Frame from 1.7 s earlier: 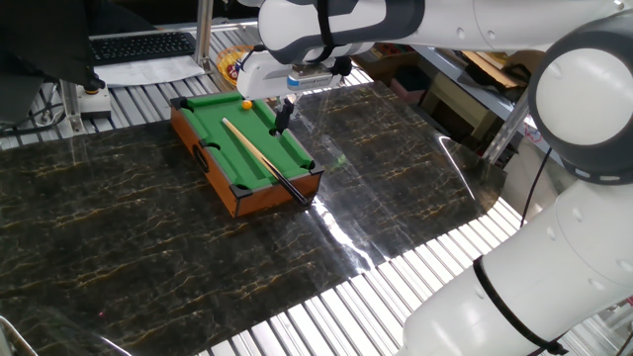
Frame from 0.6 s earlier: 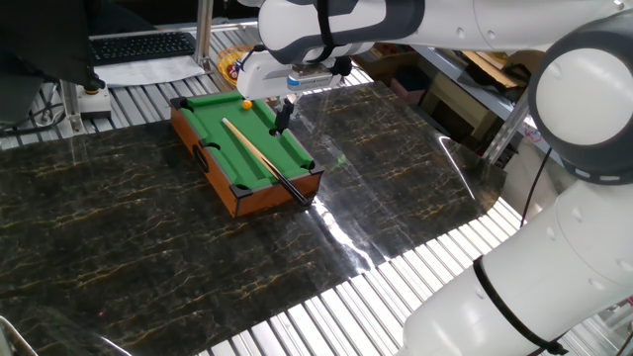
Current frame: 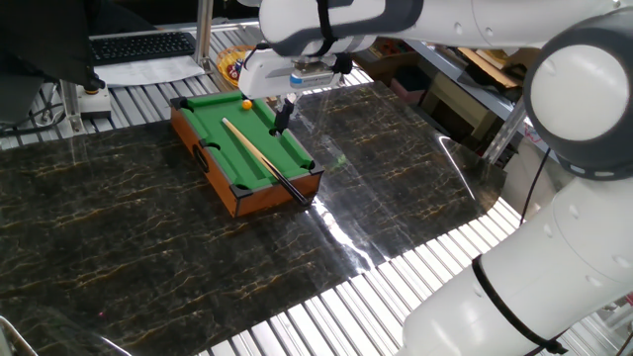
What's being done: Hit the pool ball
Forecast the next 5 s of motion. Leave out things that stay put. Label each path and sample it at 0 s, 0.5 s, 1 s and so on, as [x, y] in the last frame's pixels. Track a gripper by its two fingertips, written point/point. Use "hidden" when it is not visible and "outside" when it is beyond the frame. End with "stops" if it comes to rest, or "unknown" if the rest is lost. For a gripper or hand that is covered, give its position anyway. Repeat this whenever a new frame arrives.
gripper: [280, 127]/[280, 127] [279, 127]/[279, 127] [282, 129]/[282, 129] [283, 134]/[283, 134] [286, 150]/[286, 150] [285, 159]/[285, 159] stops

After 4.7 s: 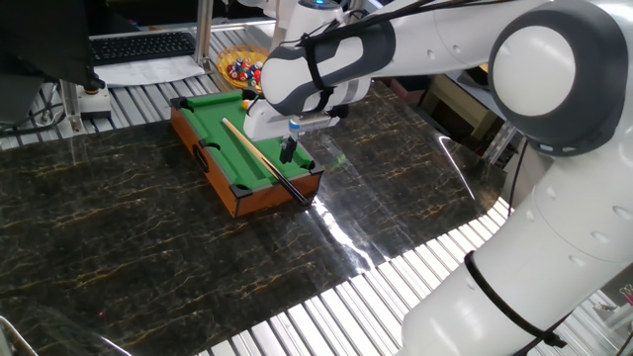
gripper: [285, 162]/[285, 162] [285, 162]/[285, 162] [284, 168]/[284, 168] [292, 177]/[292, 177] [290, 178]/[290, 178] [290, 180]/[290, 180] [290, 180]/[290, 180] [290, 180]/[290, 180] [290, 180]/[290, 181] [306, 181]/[276, 194] [308, 190]/[279, 203]

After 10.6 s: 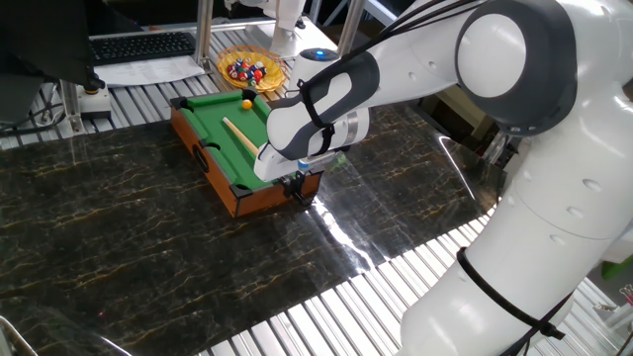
wooden pool cue with black handle: [265, 160] [267, 156] [268, 153] [266, 153] [264, 153] [263, 152] [261, 147] stops
gripper: [305, 189]/[276, 201] [293, 189]/[288, 191] [290, 184]/[285, 186] [285, 184]/[280, 186] [280, 183]/[274, 184] [280, 184]/[274, 185] [277, 177]/[271, 178] stops

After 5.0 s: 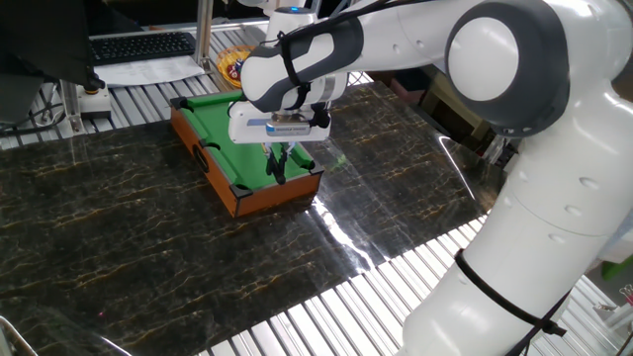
wooden pool cue with black handle: [261, 143] [261, 143] [257, 137] [253, 135] [253, 140] [252, 147] stops

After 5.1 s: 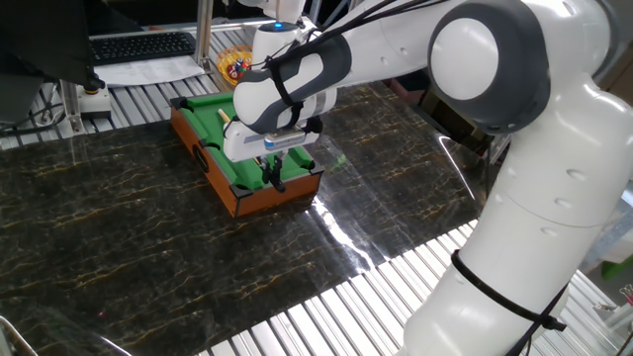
gripper: [274, 181]/[268, 182] [279, 184]/[274, 186] [279, 184]/[274, 185] [279, 184]/[274, 185] [279, 184]/[274, 185] [279, 184]/[274, 185] [291, 174]/[259, 184] [287, 151]/[254, 160] stops

